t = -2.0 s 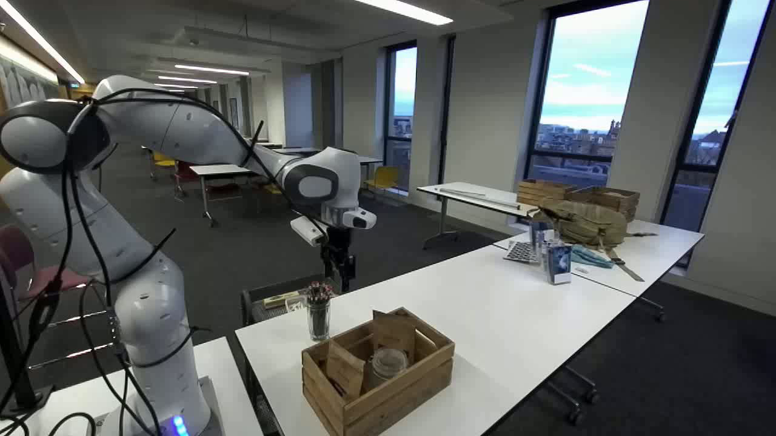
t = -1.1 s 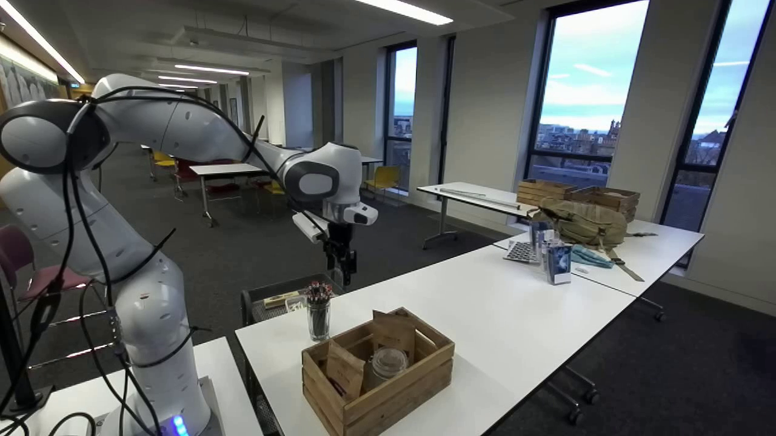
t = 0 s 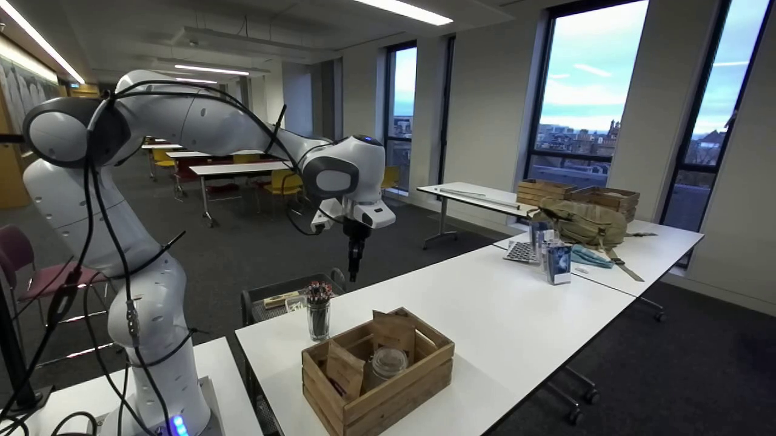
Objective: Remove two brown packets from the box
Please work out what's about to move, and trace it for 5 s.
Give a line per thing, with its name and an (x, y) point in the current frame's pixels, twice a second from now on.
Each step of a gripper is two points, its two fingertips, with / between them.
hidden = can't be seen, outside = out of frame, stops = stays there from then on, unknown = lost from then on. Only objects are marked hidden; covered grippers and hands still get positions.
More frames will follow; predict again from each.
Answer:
brown paper packet: (341, 380) (341, 380) (341, 380) (341, 380) (341, 380) (342, 379) (345, 374) (347, 372) (340, 356) (323, 320) (305, 287)
gripper: (353, 282)/(356, 263) (353, 287)/(358, 268) (358, 329)/(374, 309) (340, 334)/(362, 320) (331, 346)/(356, 335) (349, 370)/(368, 356) (367, 361)/(372, 356) (370, 354)/(370, 354) (354, 332)/(354, 332) (324, 281)/(324, 281) (309, 245)/(309, 245)

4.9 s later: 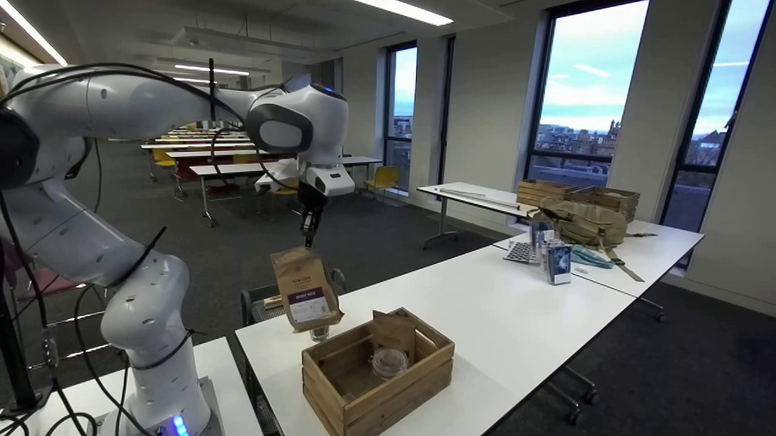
brown paper packet: (306, 289) (303, 281) (302, 299) (312, 314) (322, 322) (332, 331) (338, 335) stops
gripper: (309, 248)/(309, 248) (309, 245)/(309, 244) (314, 265)/(314, 265) (325, 282)/(325, 282) (335, 290)/(335, 289) (345, 290)/(345, 280) (373, 285)/(380, 268) (401, 300)/(416, 285) (406, 317)/(424, 305) (407, 322)/(423, 310) (398, 311)/(410, 298)

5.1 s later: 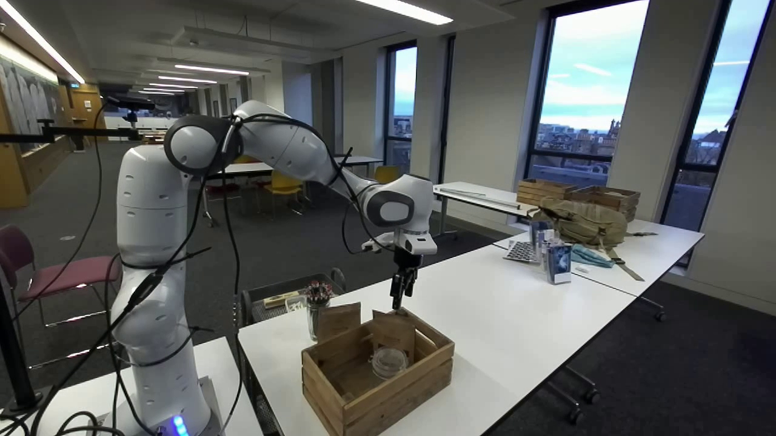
brown paper packet: (393, 346) (393, 346) (393, 346) (393, 346) (393, 346) (393, 346) (393, 344) (394, 338) (388, 305) (376, 274) (374, 260)
gripper: (397, 310)/(408, 297) (393, 314)/(401, 300) (390, 319)/(398, 304) (390, 320)/(397, 305) (390, 320)/(397, 306) (391, 319)/(394, 314) (393, 317)/(393, 317) (394, 310)/(394, 310) (387, 275)/(387, 275) (373, 241)/(373, 241) (372, 232)/(372, 232)

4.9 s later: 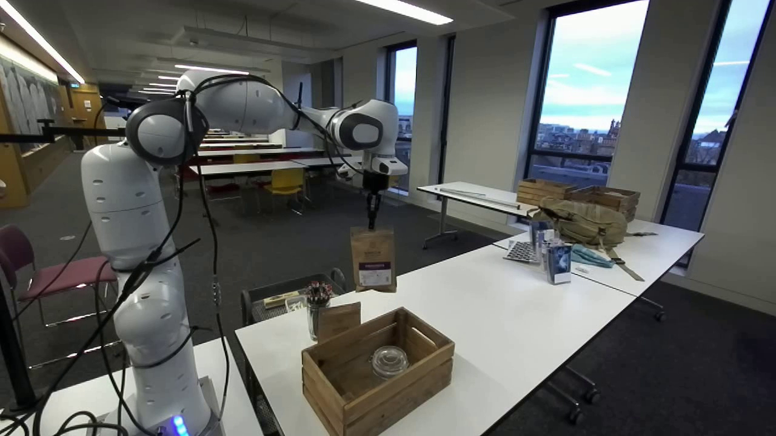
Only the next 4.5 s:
brown paper packet: (373, 259) (379, 267) (378, 275) (375, 284) (372, 296) (374, 306) (378, 322) stops
gripper: (372, 231)/(372, 231) (378, 240)/(378, 240) (377, 249)/(377, 249) (374, 255)/(374, 255) (372, 269)/(372, 269) (374, 282)/(374, 282) (378, 284)/(376, 284) (385, 280)/(378, 278) (389, 253)/(383, 245) (407, 254)/(399, 242)

